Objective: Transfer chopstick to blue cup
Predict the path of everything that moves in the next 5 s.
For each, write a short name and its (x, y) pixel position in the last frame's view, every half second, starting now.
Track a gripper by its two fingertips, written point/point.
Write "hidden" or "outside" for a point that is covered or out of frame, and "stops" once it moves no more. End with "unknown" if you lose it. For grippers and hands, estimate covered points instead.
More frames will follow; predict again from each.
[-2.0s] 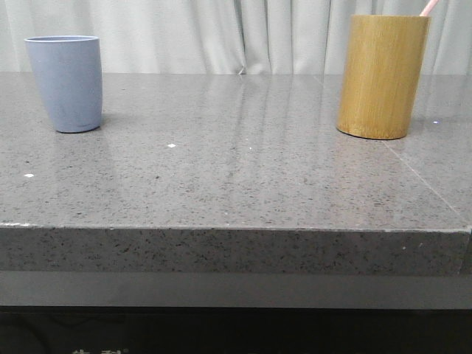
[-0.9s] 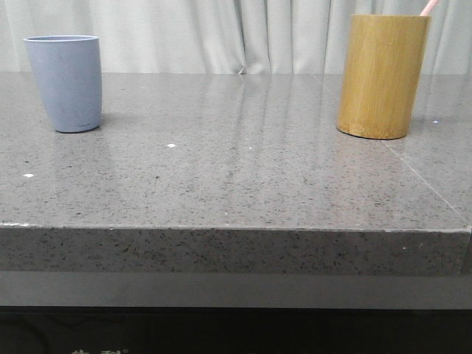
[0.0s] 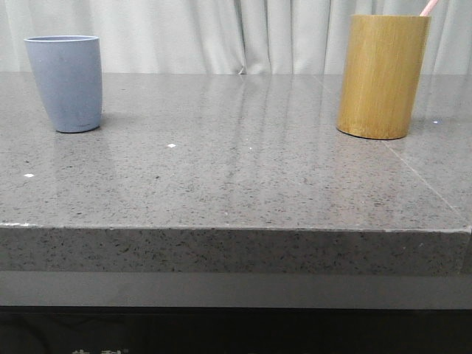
blue cup: (69, 83) (69, 83) (69, 83) (69, 83) (70, 82) (75, 80) (90, 79) (144, 81) (199, 84) (245, 86) (246, 86)
black gripper: outside outside outside outside (7, 21)/(55, 23) (25, 39)/(55, 40) (50, 55)/(66, 54) (107, 59)/(124, 57) (163, 64)/(183, 61) (209, 58)/(234, 55) (206, 13)/(249, 13)

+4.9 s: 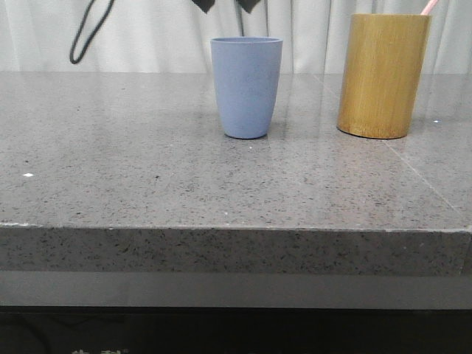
pink chopstick: (398, 57) (398, 57) (398, 57) (401, 45) hidden hidden hidden (250, 50) (263, 56) stops

